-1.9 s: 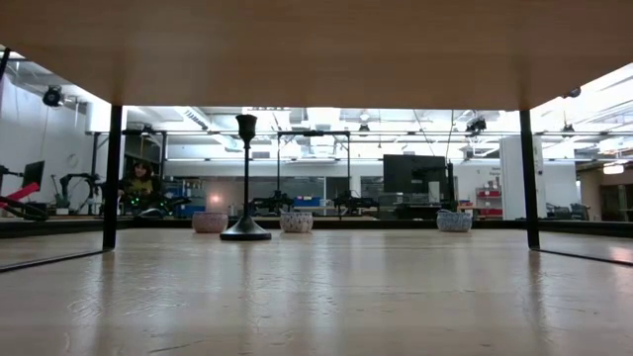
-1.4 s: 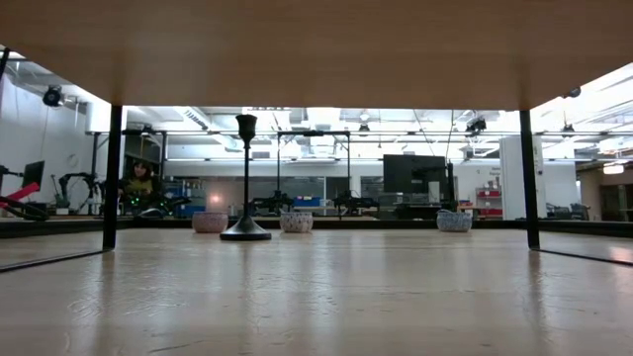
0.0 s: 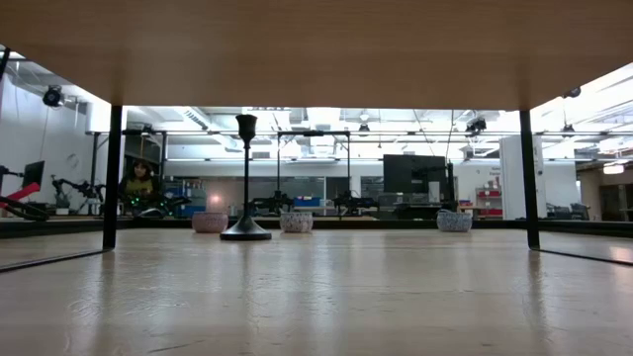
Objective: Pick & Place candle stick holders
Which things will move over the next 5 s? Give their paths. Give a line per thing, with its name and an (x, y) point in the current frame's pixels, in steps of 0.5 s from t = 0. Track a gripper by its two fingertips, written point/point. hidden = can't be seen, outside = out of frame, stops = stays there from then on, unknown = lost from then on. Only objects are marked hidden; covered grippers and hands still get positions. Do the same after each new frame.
tall black candlestick holder: (246, 180) (246, 180) (246, 180) (246, 180) (246, 180) (246, 180) (246, 180) (249, 178) (258, 167) (293, 107) (313, 57)
left gripper: outside outside outside outside outside (237, 99)/(248, 111) (246, 125)/(254, 131) (248, 133)/(255, 135) (248, 135)/(254, 134) outside outside

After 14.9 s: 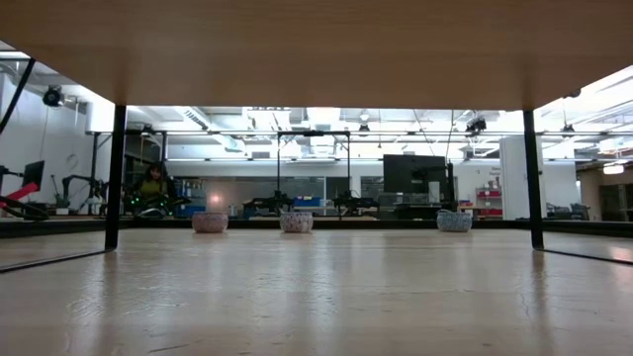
pink round candle holder: (210, 222) (210, 222) (210, 222) (210, 222) (210, 222) (210, 222) (213, 209) (216, 195) (220, 182) hidden hidden
left gripper: outside outside outside (231, 160)/(240, 156) (224, 180)/(233, 179) (216, 206)/(224, 207) (219, 197)/(225, 197) (223, 188)/(227, 188) (226, 179)/(229, 178) outside outside

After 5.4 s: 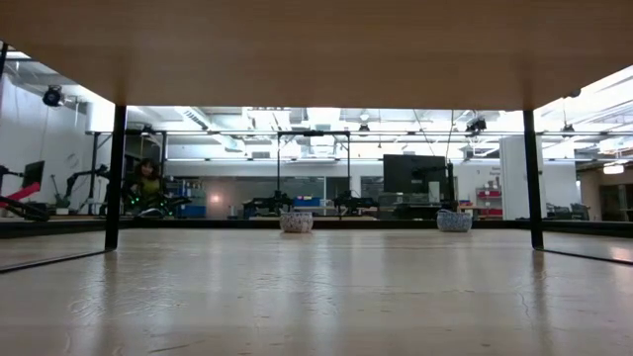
left gripper: outside outside outside outside outside (304, 158)/(308, 153) (300, 189)/(307, 186) (298, 203)/(305, 200) (297, 212)/(301, 210) (299, 216)/(292, 214) (296, 216)/(294, 213)

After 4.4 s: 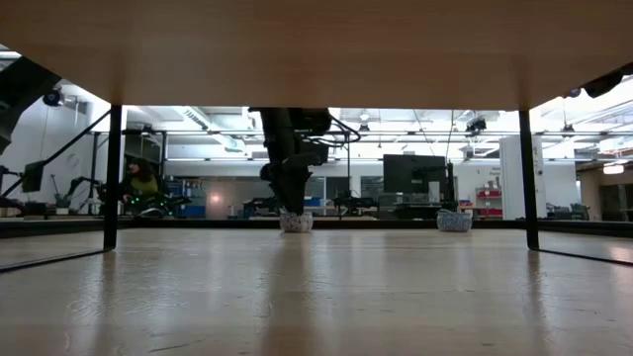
white speckled candle holder: (296, 222) (295, 222) (281, 192) (265, 127) hidden hidden hidden hidden hidden hidden hidden
left gripper: (300, 216)/(291, 214) (299, 220)/(296, 217) (286, 188)/(284, 186) (269, 120)/(267, 119) outside outside outside outside outside outside outside

